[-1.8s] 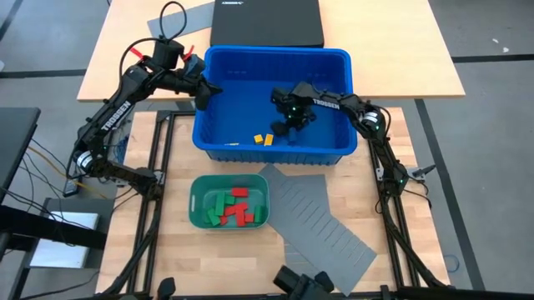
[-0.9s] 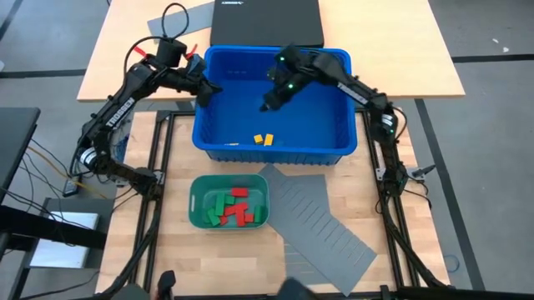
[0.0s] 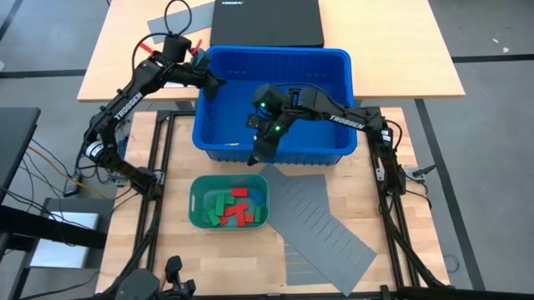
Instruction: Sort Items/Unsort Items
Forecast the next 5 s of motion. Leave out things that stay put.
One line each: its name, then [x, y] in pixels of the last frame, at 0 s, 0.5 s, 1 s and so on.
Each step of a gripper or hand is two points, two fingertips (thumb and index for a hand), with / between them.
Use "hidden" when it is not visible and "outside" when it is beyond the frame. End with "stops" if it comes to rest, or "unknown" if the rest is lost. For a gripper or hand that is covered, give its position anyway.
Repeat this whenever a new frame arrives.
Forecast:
robot's right gripper: [250, 164]/[252, 158] [254, 122]/[257, 118] [260, 146]/[260, 146] [265, 137]/[265, 137] [268, 131]/[268, 131] [269, 143]/[269, 143] [272, 148]/[272, 148] [262, 126]/[262, 126] [257, 148]/[257, 148] [254, 118]/[254, 118] [278, 135]/[279, 129]

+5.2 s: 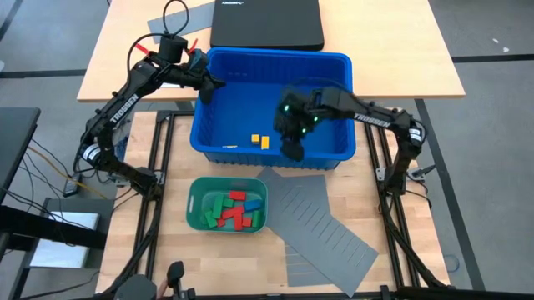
large blue plastic bin: [272, 107] [272, 107] [271, 106] [273, 103] [275, 102] [275, 102] [275, 100] [276, 98] [278, 98] stops
small yellow cube: [255, 139] [255, 139] [254, 136] hidden hidden hidden hidden [252, 89] [249, 84] stops
long yellow block: [265, 142] [265, 142] [264, 139] hidden hidden hidden hidden [267, 92] stops
yellow rectangular block: [230, 148] [230, 148] hidden hidden hidden hidden hidden [241, 88] stops
robot's left gripper: [226, 84]/[226, 84] [227, 84]/[227, 85] [226, 85]/[226, 85] [227, 82]/[227, 82] [228, 78]/[228, 78] [229, 73]/[229, 73] stops
robot's right gripper: [281, 150]/[282, 140] [285, 162]/[286, 150] [285, 153]/[285, 148] [287, 136]/[287, 131] [287, 131]/[288, 126] [288, 122]/[289, 119] [287, 110]/[287, 107] [290, 111]/[290, 107] [294, 128]/[294, 123] [296, 140]/[295, 134] [299, 144]/[299, 135]

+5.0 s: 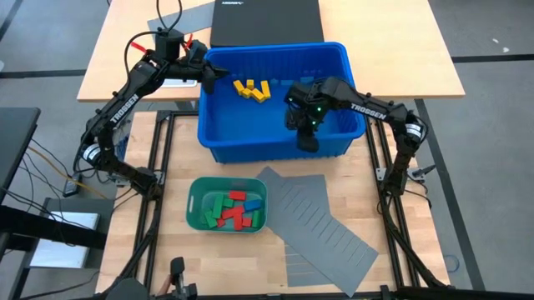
long blue block: hidden hidden [298, 113] [298, 113] [298, 113] [298, 113] [297, 112] [293, 108] [277, 122] [257, 177] [248, 219]
robot's right gripper: [299, 144]/[299, 135] [295, 137]/[296, 124] [293, 91]/[294, 90] [293, 104]/[299, 98] [299, 115]/[308, 109] [297, 121]/[305, 115] [300, 120]/[305, 117] [296, 115]/[299, 113] [283, 129]/[284, 126] [265, 182]/[265, 179] [261, 179]/[262, 172]

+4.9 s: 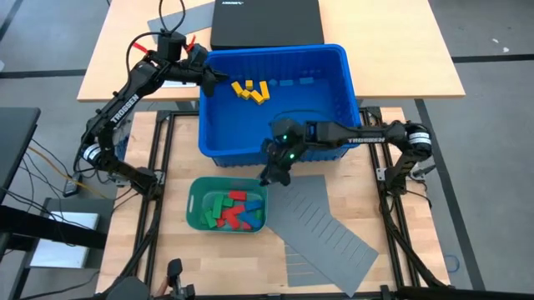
blue rectangular block: [306, 80] hidden hidden hidden hidden hidden hidden hidden hidden [239, 206] [242, 215]
hand on the right: outside outside [335, 253]/[349, 249] [322, 250]/[336, 246] [315, 243]/[331, 240] [315, 244]/[330, 240] [318, 247]/[331, 242] outside outside outside outside
robot's right gripper: [260, 186]/[260, 178] [284, 93]/[291, 87] [303, 72]/[306, 70] [299, 84]/[305, 83] [301, 79]/[316, 77] [300, 84]/[312, 82] [297, 79]/[309, 77] [269, 105]/[279, 101] [251, 175]/[260, 169] [239, 189]/[250, 182] [249, 125]/[259, 122]

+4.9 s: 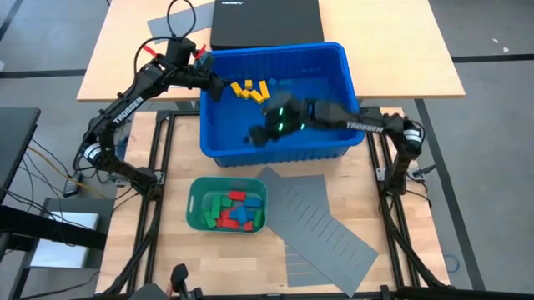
hand on the right: outside [315, 282]/[335, 277] [299, 280]/[320, 277] [289, 274]/[309, 271] [275, 258]/[290, 255] [276, 250]/[291, 247] [278, 249]/[293, 246] [281, 249]/[296, 246] [286, 250]/[298, 246] [288, 254]/[300, 249] [288, 261]/[300, 256]
robot's right gripper: [243, 143]/[254, 139] [293, 73]/[307, 72] [283, 72]/[296, 72] [274, 59]/[288, 56] [267, 80]/[280, 77] [266, 81]/[279, 79] [269, 80]/[281, 79] [269, 87]/[280, 84] [273, 80]/[274, 80] [268, 91]/[268, 91] [265, 92]/[269, 90]

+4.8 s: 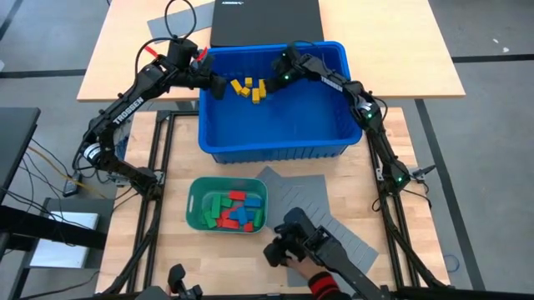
small blue cube: hidden hidden [268, 98] [260, 102] [255, 104] [254, 104] [252, 106] [251, 107] hidden [252, 107] [252, 107]
hand on the right: [287, 260]/[300, 254] [290, 262]/[302, 258] [291, 264]/[302, 262] [285, 273]/[295, 268] [279, 280]/[289, 273] [278, 280]/[288, 275] [275, 283]/[287, 278] [268, 286]/[281, 282] [268, 286]/[282, 283] [278, 289]/[290, 283] outside
robot's left gripper: [229, 81]/[229, 81] [229, 81]/[230, 81] [229, 82]/[230, 82] [231, 84]/[231, 84] [231, 85]/[231, 85] [231, 85]/[231, 86] [231, 85]/[231, 86] [231, 85]/[231, 85] [231, 85]/[231, 86] [235, 88]/[235, 88] [258, 99]/[258, 100]
robot's right gripper: [266, 88]/[267, 88] [264, 101]/[269, 92] [269, 109]/[272, 103] [262, 100]/[262, 99] [254, 107]/[258, 99] [255, 110]/[259, 104] [255, 108]/[257, 106] [251, 105]/[252, 104] [249, 106]/[260, 101] [272, 82]/[274, 81] [316, 44]/[317, 44]

